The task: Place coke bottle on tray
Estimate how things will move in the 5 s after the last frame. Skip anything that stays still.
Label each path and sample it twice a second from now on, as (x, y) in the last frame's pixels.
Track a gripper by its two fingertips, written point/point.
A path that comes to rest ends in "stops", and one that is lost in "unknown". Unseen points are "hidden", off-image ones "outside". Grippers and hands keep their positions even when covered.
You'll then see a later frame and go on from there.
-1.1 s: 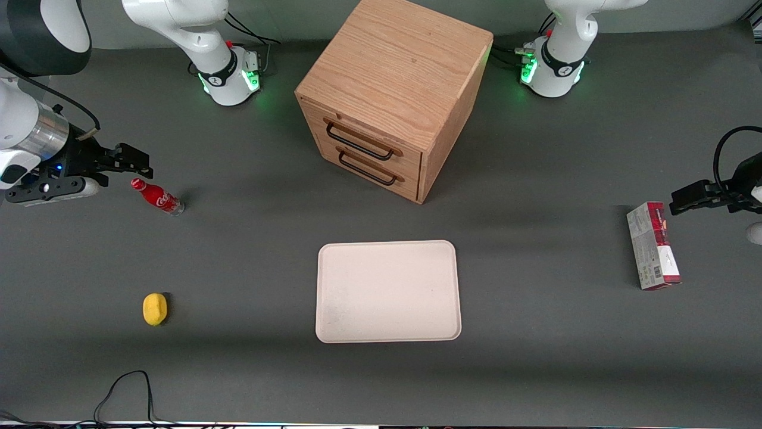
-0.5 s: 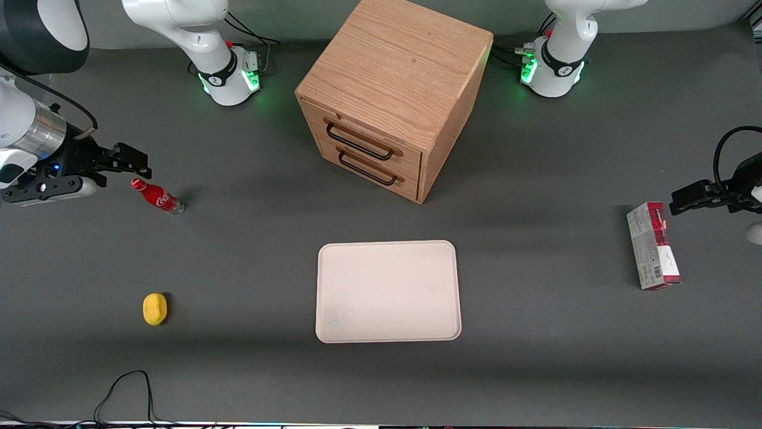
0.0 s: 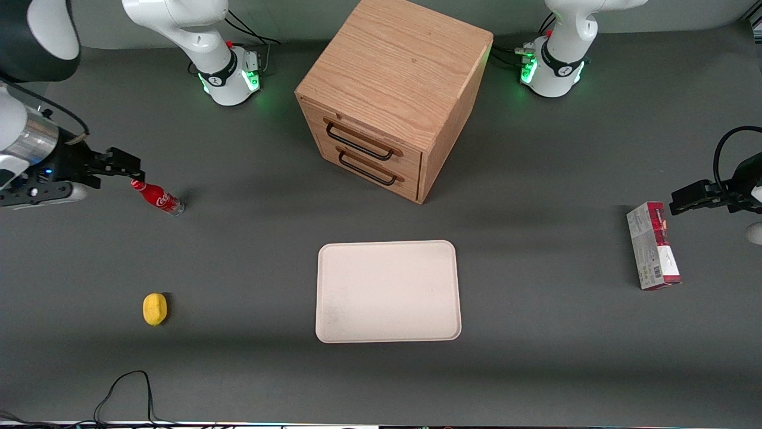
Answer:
red coke bottle: (160, 198) (160, 198) (160, 198) (160, 198) (160, 198) (160, 198) (160, 198) (160, 198) (155, 201) (139, 210) (124, 220)
gripper: (102, 184)/(142, 178) (38, 167)/(77, 163) (51, 166)/(88, 161) (88, 174)/(122, 170) (115, 179)/(147, 176) (124, 181)/(155, 177) (124, 185)/(154, 181) (126, 185)/(155, 182) (139, 186)/(149, 185) (135, 187)/(146, 185) (93, 205)/(106, 203)

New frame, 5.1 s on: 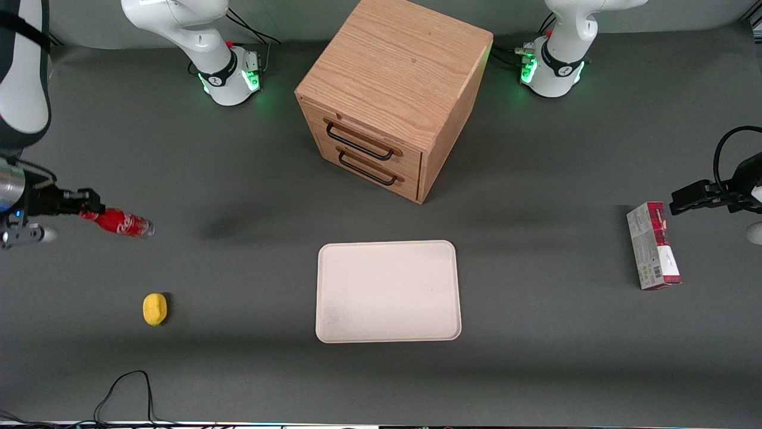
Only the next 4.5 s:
red coke bottle: (121, 222) (185, 248) (249, 275) (314, 302) (326, 305) stops
gripper: (91, 212)/(104, 210) (137, 243)/(149, 242) (263, 264)/(276, 264) (300, 290)/(312, 291) (312, 292)/(323, 293) (307, 291)/(329, 295) (286, 283)/(323, 288) (185, 217)/(227, 215) (127, 169)/(168, 161) (110, 152)/(151, 144)

